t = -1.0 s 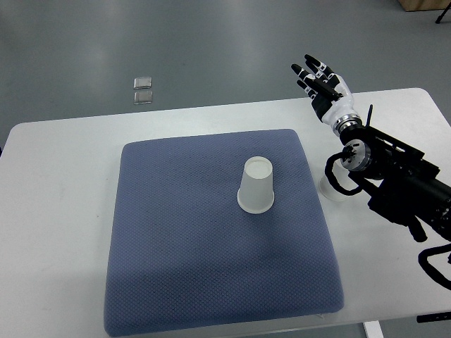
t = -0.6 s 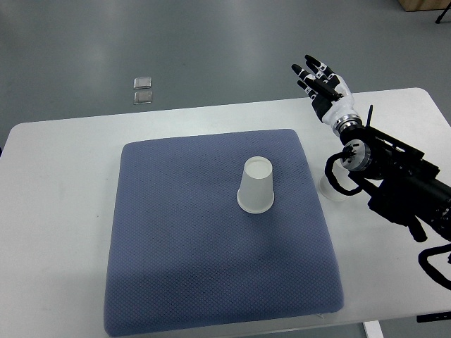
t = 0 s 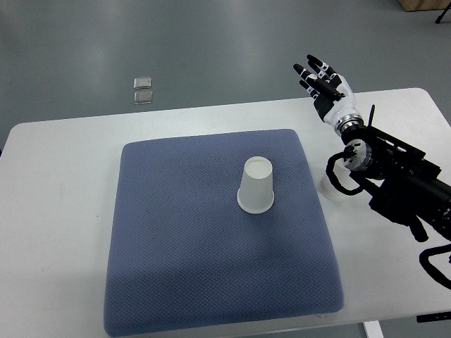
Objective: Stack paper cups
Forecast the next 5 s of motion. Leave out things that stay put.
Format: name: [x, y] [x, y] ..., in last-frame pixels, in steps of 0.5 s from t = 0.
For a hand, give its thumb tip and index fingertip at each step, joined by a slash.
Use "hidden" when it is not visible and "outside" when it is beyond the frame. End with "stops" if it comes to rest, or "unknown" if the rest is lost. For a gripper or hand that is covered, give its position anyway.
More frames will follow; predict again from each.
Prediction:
white paper cup: [340, 177] [340, 177] [340, 177] [340, 177] [340, 177] [340, 177] [340, 177] [340, 177] [338, 172] [337, 167] [335, 143]
black and white robot hand: [295, 66]/[308, 56] [296, 63]/[310, 52] [301, 37]/[311, 10] [331, 85]/[310, 37] [338, 136]/[307, 97] [343, 177]/[305, 146] [357, 180]/[320, 149] [352, 189]/[317, 158] [347, 181]/[318, 156] [341, 173]/[320, 153] [337, 148]/[319, 130]

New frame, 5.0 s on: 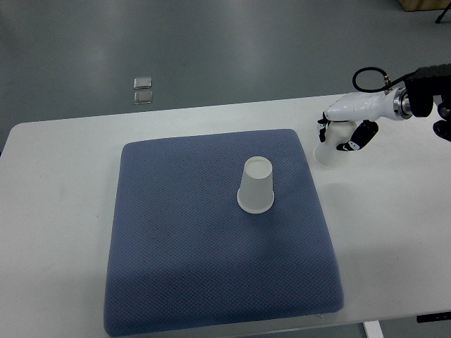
white paper cup: [335, 143] [307, 130] [280, 124] [264, 140] [261, 149] [263, 157] [259, 173] [256, 182] stops
black and white robot hand: [337, 148]/[319, 130] [310, 134]/[288, 115] [285, 127]/[259, 106] [270, 142]/[241, 123] [266, 152]/[238, 133] [270, 157]/[241, 138] [275, 162]/[235, 139] [274, 150]/[227, 121] [258, 106]/[227, 68] [254, 71]/[249, 34] [271, 65]/[279, 42]

